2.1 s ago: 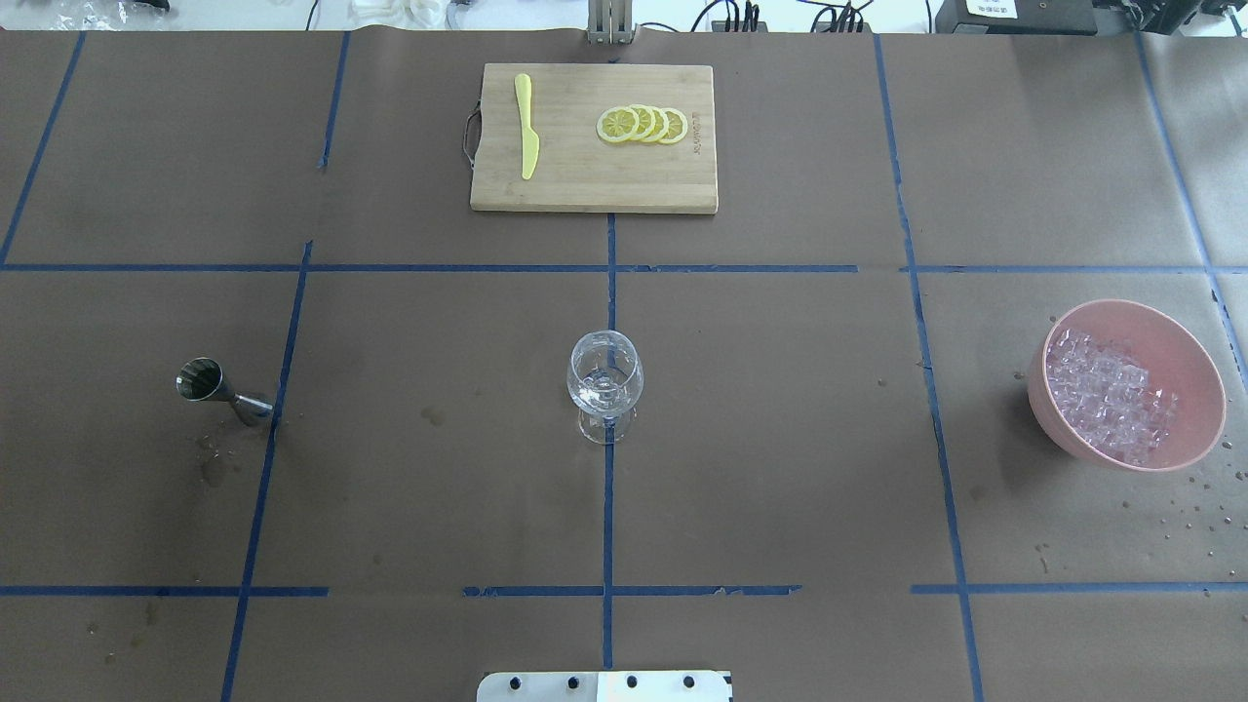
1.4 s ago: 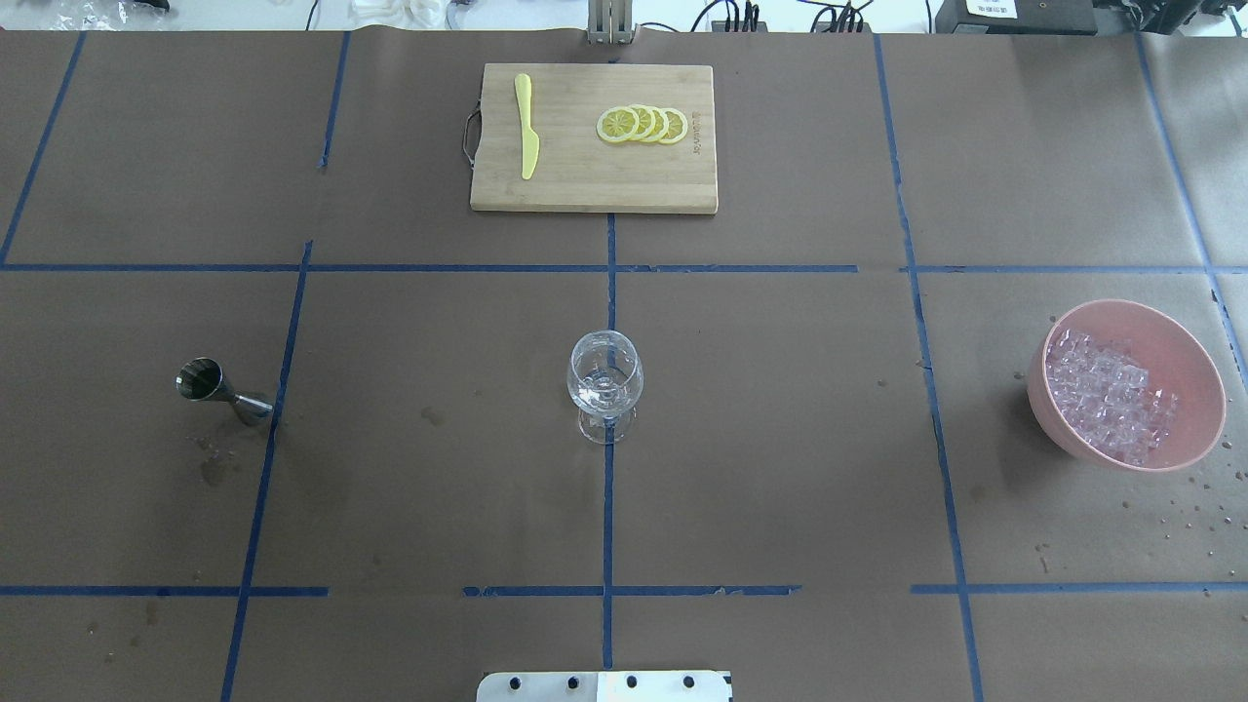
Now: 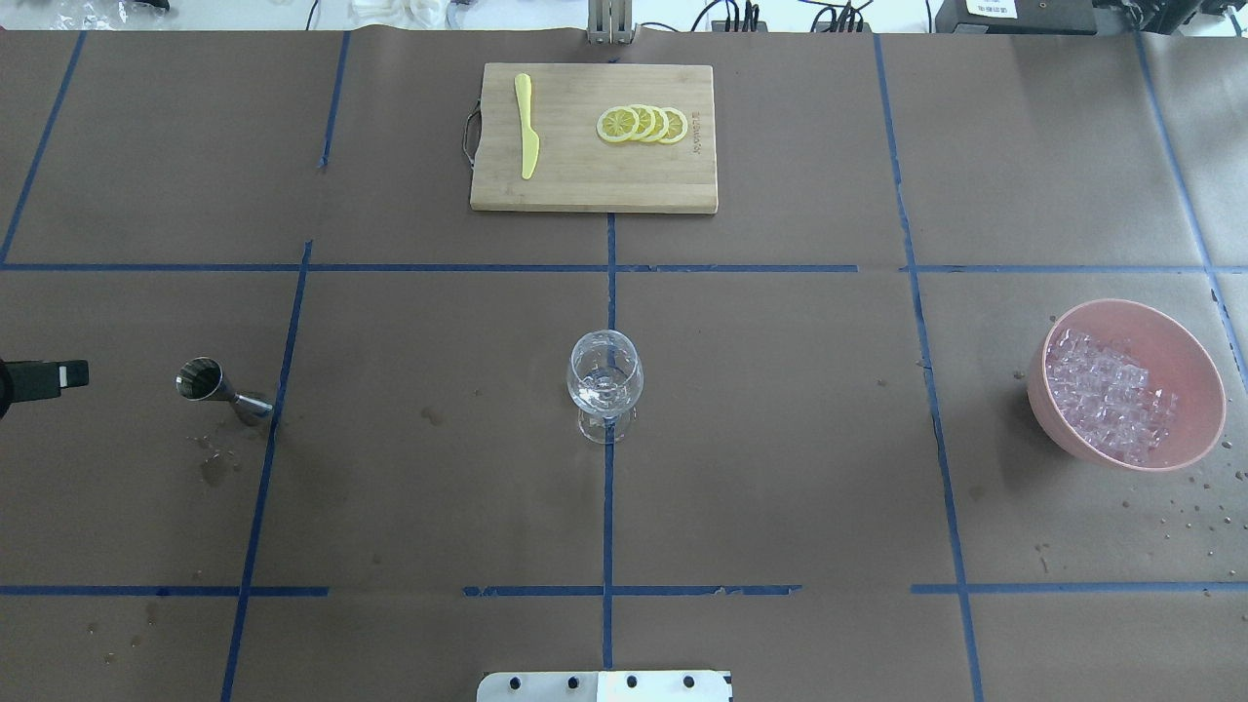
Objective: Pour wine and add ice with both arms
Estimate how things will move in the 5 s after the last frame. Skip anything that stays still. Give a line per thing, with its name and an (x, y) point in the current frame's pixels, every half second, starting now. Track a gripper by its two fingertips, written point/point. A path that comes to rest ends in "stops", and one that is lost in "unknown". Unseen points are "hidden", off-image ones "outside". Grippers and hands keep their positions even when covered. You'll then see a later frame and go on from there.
steel jigger: (224, 392) (224, 392) (224, 392) (224, 392) (224, 392) (222, 392) (221, 392) (223, 387) (227, 376) (234, 357) (261, 325)
robot's left gripper: (0, 368)/(84, 373) (68, 422)/(153, 420) (148, 427)/(229, 424) (177, 398)/(256, 394) (193, 388)/(270, 383) (212, 380)/(258, 377) (221, 379)/(244, 377) (227, 376)/(245, 374) (234, 366)/(251, 365) (243, 349)/(260, 347) (274, 313)/(292, 312)

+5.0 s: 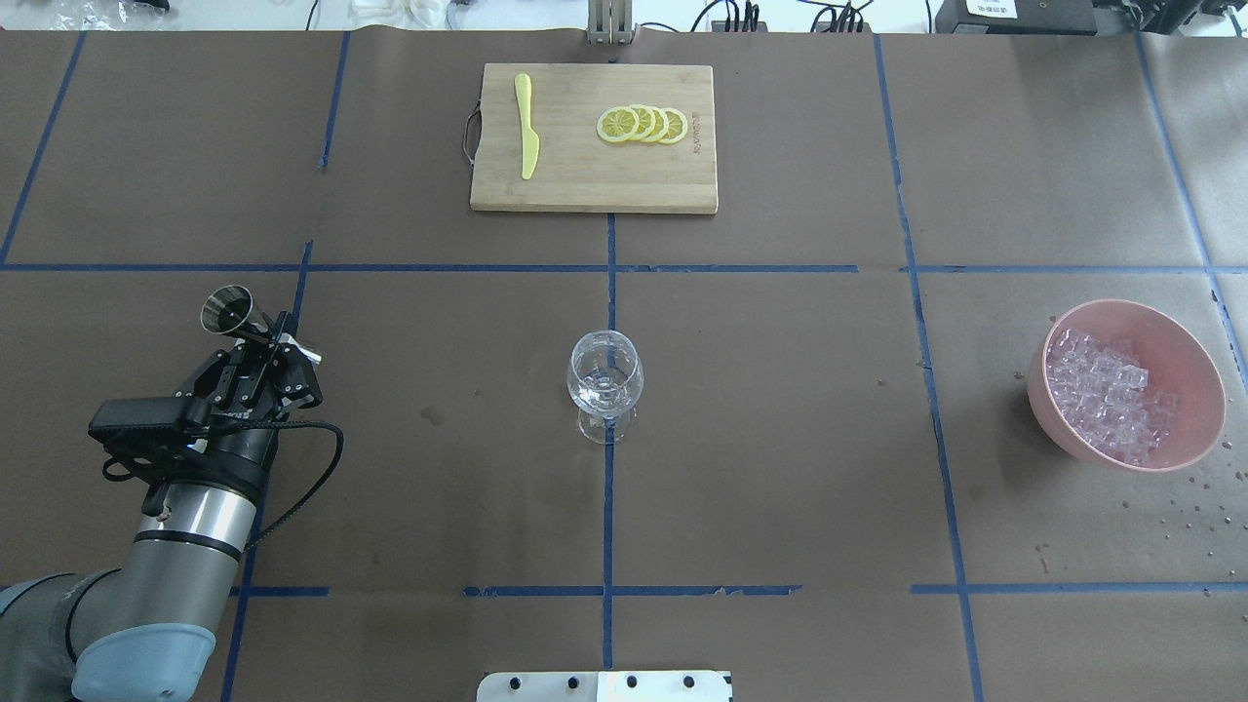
steel jigger: (257, 328) (303, 296) (345, 284) (387, 275) (431, 273) (487, 313) (516, 338) (536, 346) (533, 331) (531, 315) (512, 302)
robot's left gripper: (272, 316)/(290, 315) (319, 284)/(338, 285) (364, 270)/(385, 272) (394, 260)/(416, 264) (433, 255)/(456, 261) (487, 296)/(508, 305) (508, 313)/(526, 324) (531, 320)/(546, 332) (539, 310)/(550, 324) (530, 284)/(539, 299) (509, 263)/(514, 277)
robot's right gripper: outside outside (1238, 224)/outside (1177, 268)/outside (1156, 316)/(1238, 319) (1161, 342)/(1244, 343) stops

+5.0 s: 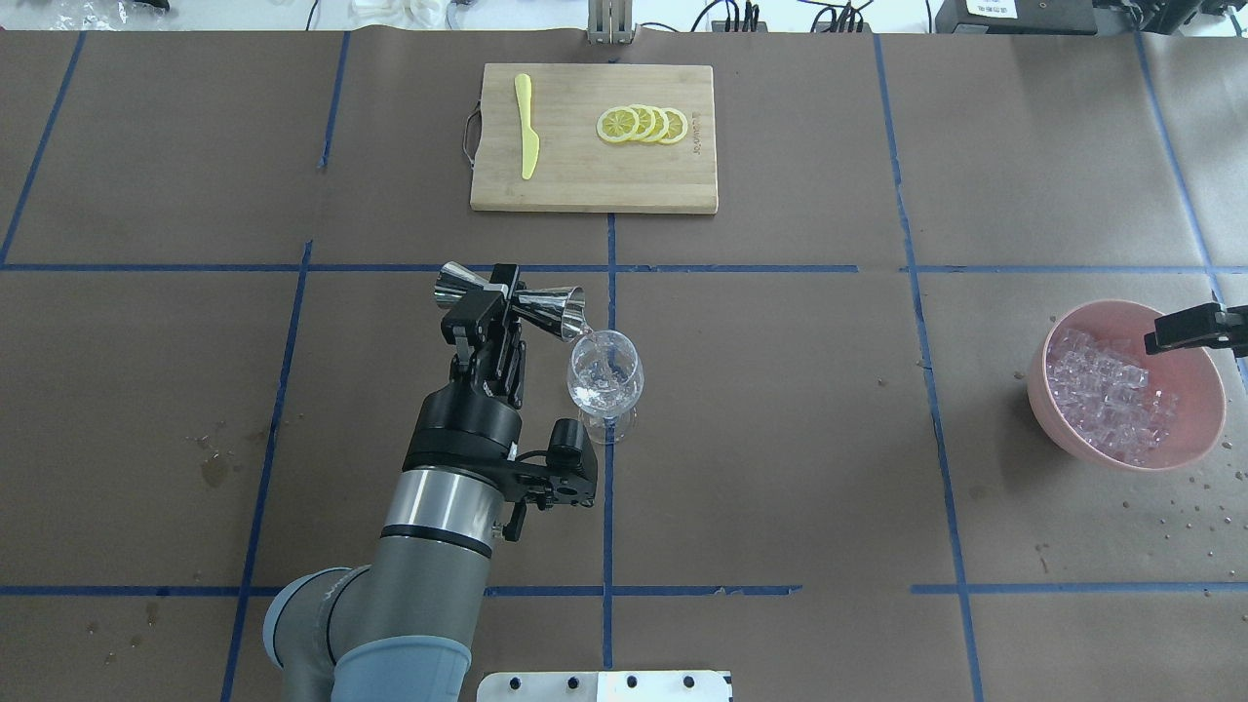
steel jigger: (513, 302) (502, 302) (504, 314) (484, 308) (413, 310) (319, 316) (220, 322) (148, 326) (112, 329) (105, 331) (98, 338)
clear ice cube: (1125, 380) (1125, 380) (1125, 380) (1125, 380) (1125, 380) (1125, 380) (1125, 380) (1125, 380) (1123, 379) (1121, 371) (1130, 344)
robot's left gripper: (511, 264)/(516, 279) (502, 265)/(505, 279) (506, 277)/(508, 289) (486, 269)/(494, 282) (416, 277)/(429, 289) (308, 285)/(325, 296) (200, 293)/(222, 303) (132, 295)/(155, 305) (100, 297)/(124, 307) (91, 298)/(116, 308) (87, 305)/(111, 314)
robot's right gripper: (1158, 345)/(1241, 347) (1157, 346)/(1239, 347) (1156, 346)/(1238, 348) (1156, 345)/(1238, 346) (1153, 341)/(1235, 342) (1147, 351)/(1229, 351) (1124, 371)/(1203, 370) (1106, 380)/(1180, 381) (1115, 382)/(1158, 383) (1122, 378)/(1144, 378) (1138, 341)/(1161, 341)

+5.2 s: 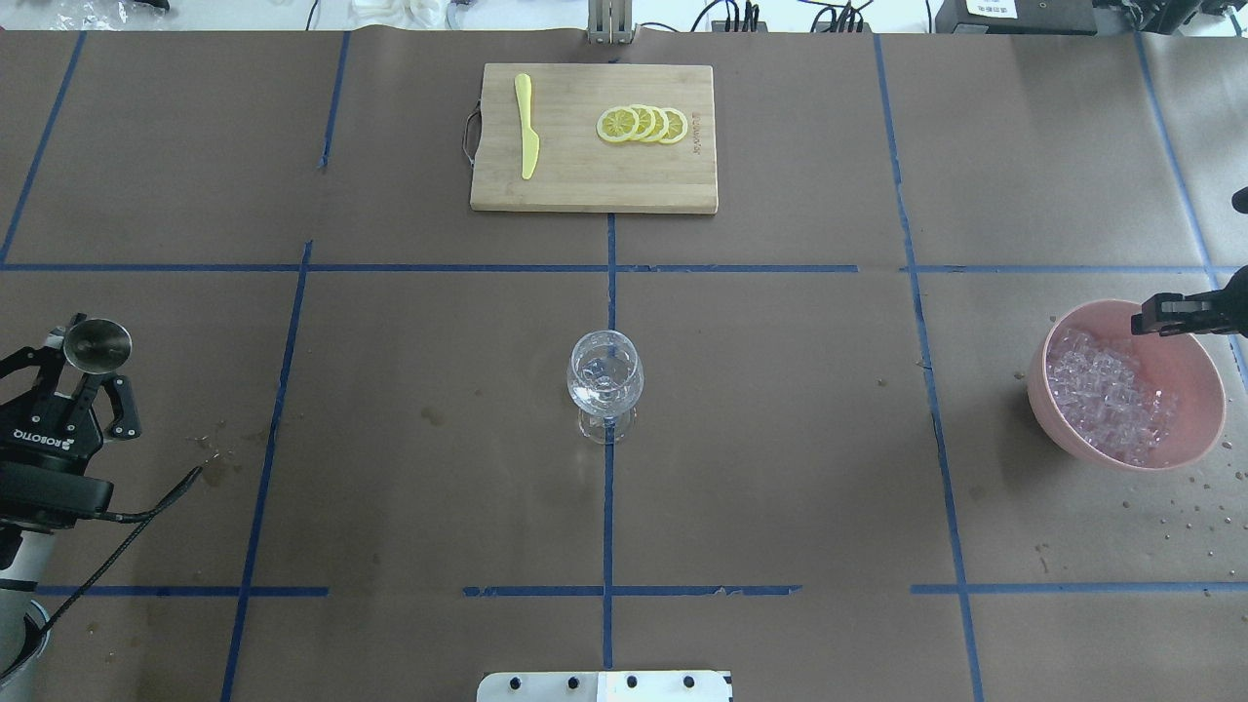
steel jigger: (94, 343) (119, 364) (151, 378) (172, 388) (147, 397) (87, 395) (89, 378) (131, 379) (187, 386) (200, 390) (209, 395)
clear ice cube: (1137, 326) (1137, 317) (1137, 315) (1137, 314) (1137, 314) (1136, 313) (1134, 311) (1129, 306) (1106, 287) (1074, 265) (1056, 257)
robot's left gripper: (84, 317)/(108, 325) (142, 344)/(163, 352) (176, 359)/(192, 363) (199, 368)/(208, 369) (182, 387)/(193, 388) (110, 385)/(125, 387) (108, 365)/(127, 367) (150, 367)/(168, 368) (204, 376)/(221, 378) (214, 380)/(231, 382) (214, 380)/(235, 382)
robot's right gripper: (1143, 326)/(1166, 327) (1142, 318)/(1165, 319) (1142, 316)/(1165, 317) (1142, 315)/(1165, 316) (1142, 315)/(1165, 316) (1141, 314)/(1165, 315) (1141, 313)/(1164, 314) (1135, 307)/(1158, 308) (1110, 287)/(1133, 287) (1076, 264)/(1098, 266) (1060, 255)/(1081, 258)

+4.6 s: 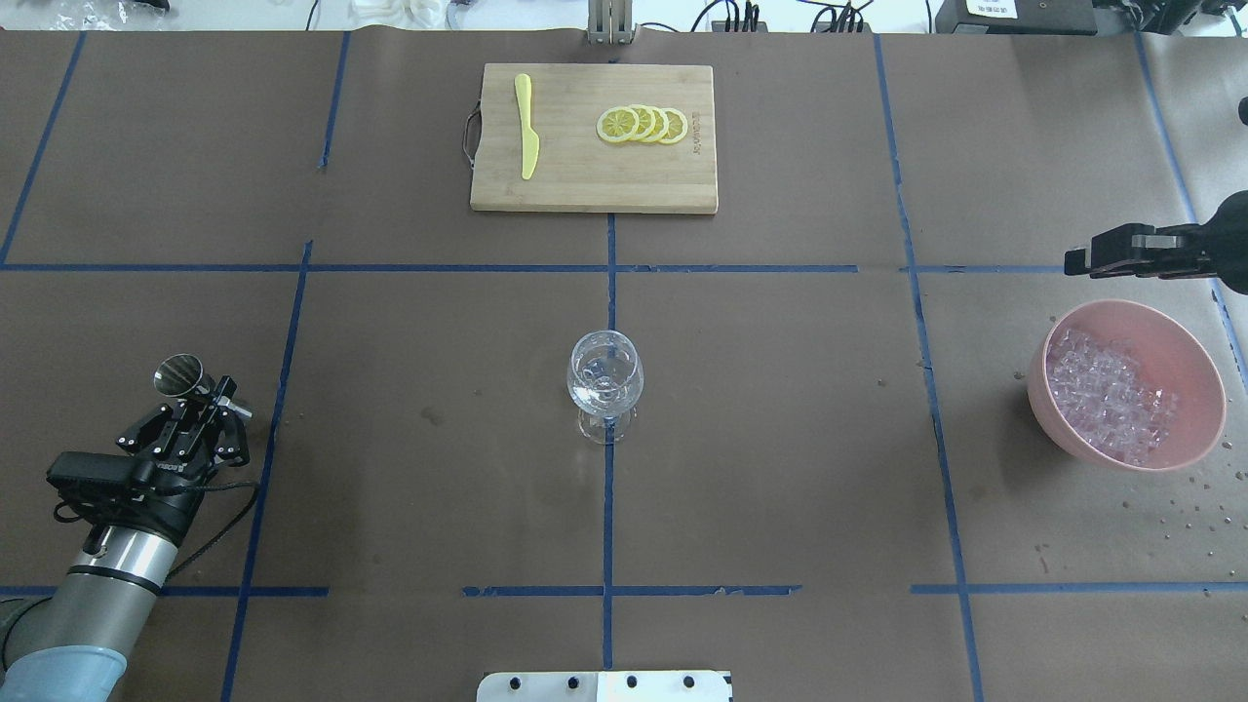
clear ice cube: (1071, 263) (1055, 256) (990, 244) (920, 231) (878, 227) (824, 240) (724, 264) (638, 310) (604, 341) (596, 357) (601, 374)
robot's left gripper: (214, 380)/(231, 382) (213, 380)/(235, 382) (203, 382)/(248, 386) (189, 392)/(262, 404) (152, 408)/(225, 427) (165, 450)/(231, 477) (124, 449)/(190, 472) (95, 434)/(162, 446) (95, 384)/(164, 387) (87, 374)/(156, 375) (85, 375)/(155, 377)
robot's right gripper: (1074, 263)/(1095, 265) (1058, 255)/(1078, 258) (995, 241)/(1014, 246) (919, 231)/(939, 238) (871, 224)/(891, 234) (836, 238)/(856, 247) (727, 264)/(750, 271) (624, 304)/(648, 309) (604, 352)/(629, 356) (591, 353)/(616, 357) (582, 341)/(607, 345)

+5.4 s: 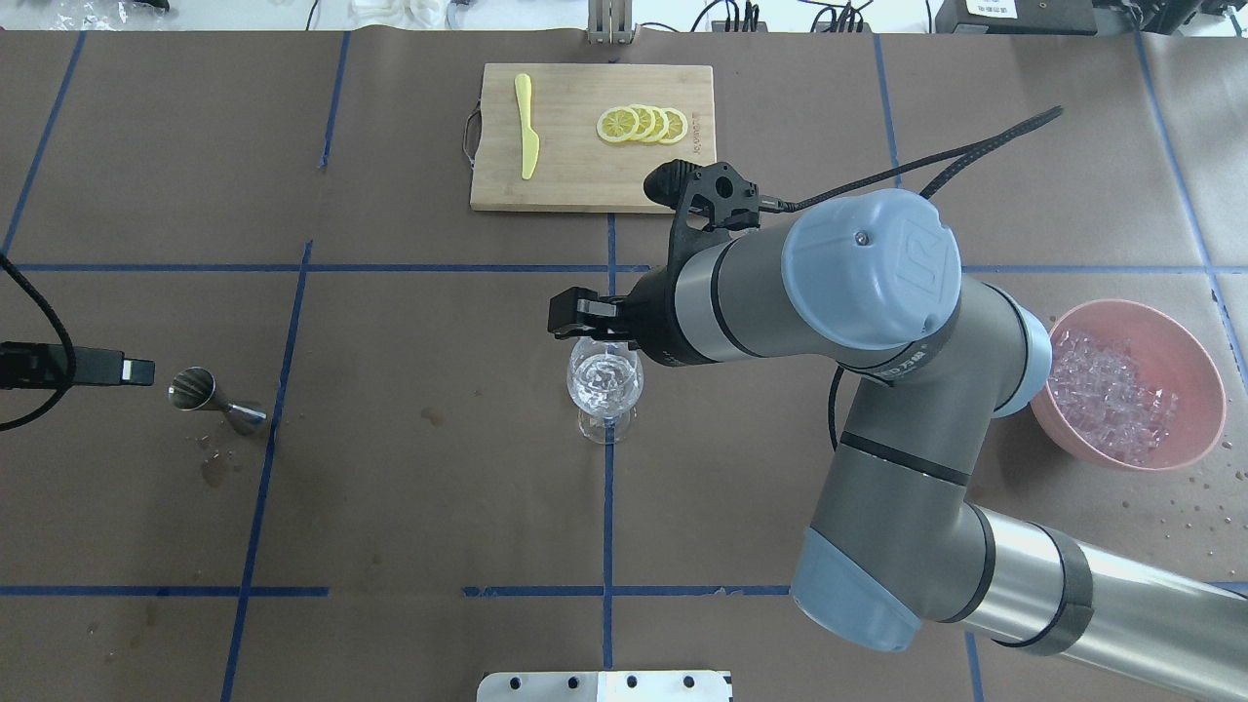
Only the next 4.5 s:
robot's left gripper: (77, 374)/(149, 375) (35, 321)/(117, 325) outside/(57, 202) outside outside outside outside outside outside outside
robot's right gripper: (565, 329)/(626, 339) (576, 329)/(666, 344) (690, 288)/(784, 299) (869, 264)/(960, 254) (1121, 219)/(1206, 198) outside outside outside outside outside

